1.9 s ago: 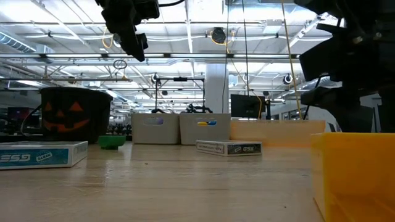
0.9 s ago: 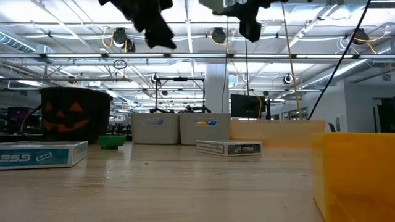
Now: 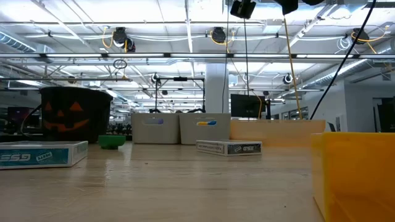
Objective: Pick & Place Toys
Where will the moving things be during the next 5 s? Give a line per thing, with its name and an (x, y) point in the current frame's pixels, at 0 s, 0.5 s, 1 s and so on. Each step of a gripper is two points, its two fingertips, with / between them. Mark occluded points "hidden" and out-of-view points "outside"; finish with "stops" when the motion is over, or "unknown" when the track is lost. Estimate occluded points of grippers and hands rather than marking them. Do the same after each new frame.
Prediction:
robot's left gripper: outside outside outside outside outside outside (206, 3)/outside (213, 5)/(213, 1) (213, 9)/(213, 5) stops
robot's right gripper: outside outside outside outside outside outside outside (209, 6)/(218, 9) stops

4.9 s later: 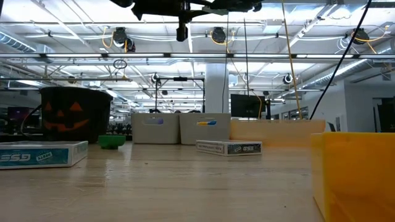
flat pale green toy: (214, 9) (214, 11) (214, 11) (214, 9) (214, 5) (212, 15) (211, 25) (211, 29) stops
robot's left gripper: (213, 9)/(213, 6) (213, 10)/(213, 6) (212, 11)/(212, 8) (212, 10)/(213, 4) (213, 6)/outside (212, 13)/outside (216, 3)/outside (214, 14)/(214, 3) (217, 31)/(217, 21) (212, 37)/(211, 28) (212, 35)/(211, 29)
robot's right gripper: (210, 7)/(217, 9) (211, 11)/(216, 12) (214, 16)/(219, 16) (214, 14)/(219, 14) (214, 8)/(219, 9) (211, 7)/(216, 9) (211, 21)/(213, 27) (215, 29)/(216, 36) stops

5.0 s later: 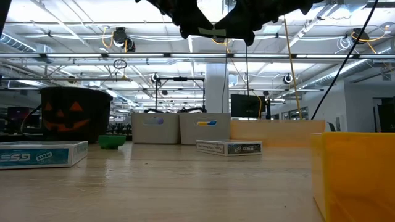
flat pale green toy: (212, 31) (212, 33) (208, 46) (205, 75) (209, 93) hidden hidden hidden hidden hidden hidden
robot's left gripper: (212, 35)/(211, 29) (212, 36)/(211, 30) (210, 41)/(212, 35) (203, 76)/(208, 72) (206, 105)/(213, 102) (200, 114)/(208, 111) (202, 115)/(211, 110) (203, 109)/(217, 99) (208, 58)/(217, 42) (223, 18)/outside (201, 25)/outside
robot's right gripper: (215, 28)/(216, 35) (215, 26)/(217, 36) (233, 8)/(235, 20) (237, 19)/(241, 31) (236, 25)/(241, 37) (241, 33)/(244, 43) (242, 36)/(245, 44) (245, 39)/(247, 47) (246, 40)/(247, 47) (242, 34)/(245, 43) (238, 16)/(239, 32)

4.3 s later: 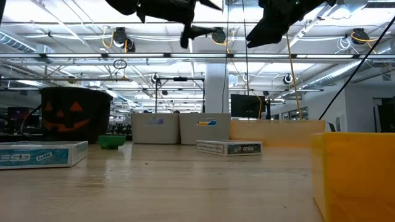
robot's left gripper: (217, 29)/(222, 9) (217, 18)/outside (164, 36)/(169, 11) (123, 50)/(118, 28) (114, 39)/(108, 18) (112, 35)/(108, 17) (112, 35)/(109, 16) stops
robot's right gripper: (245, 39)/(247, 46) (241, 28)/(243, 40) (224, 1)/(228, 20) (191, 15)/(202, 33) (191, 74)/(212, 86) (195, 93)/(217, 101) (195, 92)/(218, 102) (188, 94)/(220, 107) (197, 110)/(231, 122) (208, 125)/(243, 134) (205, 125)/(240, 134)

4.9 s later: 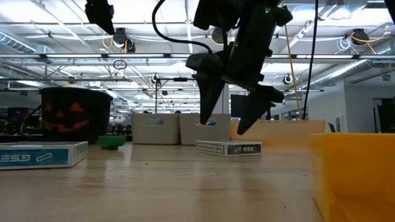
black and white card box: (229, 147) (232, 147) (234, 147) (240, 147) (243, 147) (243, 147) (239, 135) (213, 88) (203, 53) (197, 24) (193, 4)
robot's left gripper: (114, 36)/(111, 18) (115, 37)/(113, 21) (115, 37)/(113, 21) (115, 37)/(113, 21) (115, 37)/(113, 21) (115, 37)/(113, 21) (115, 37)/(113, 21) (117, 36)/(115, 20) (144, 24)/(140, 9) (172, 21)/(164, 15) (175, 17)/(164, 14)
robot's right gripper: (205, 124)/(239, 134) (204, 131)/(238, 139) (214, 146)/(247, 148) (231, 151)/(257, 147) (229, 150)/(254, 147) (232, 150)/(252, 148) (227, 140)/(248, 140) (197, 84)/(217, 98) (189, 25)/(203, 49) outside/(192, 30) outside/(189, 18)

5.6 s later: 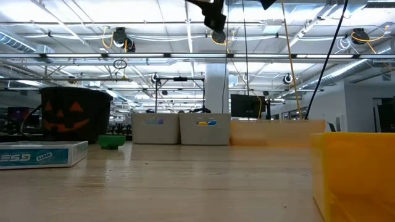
robot's right gripper: outside outside outside outside outside outside outside/(195, 1) outside/(195, 0) outside outside outside

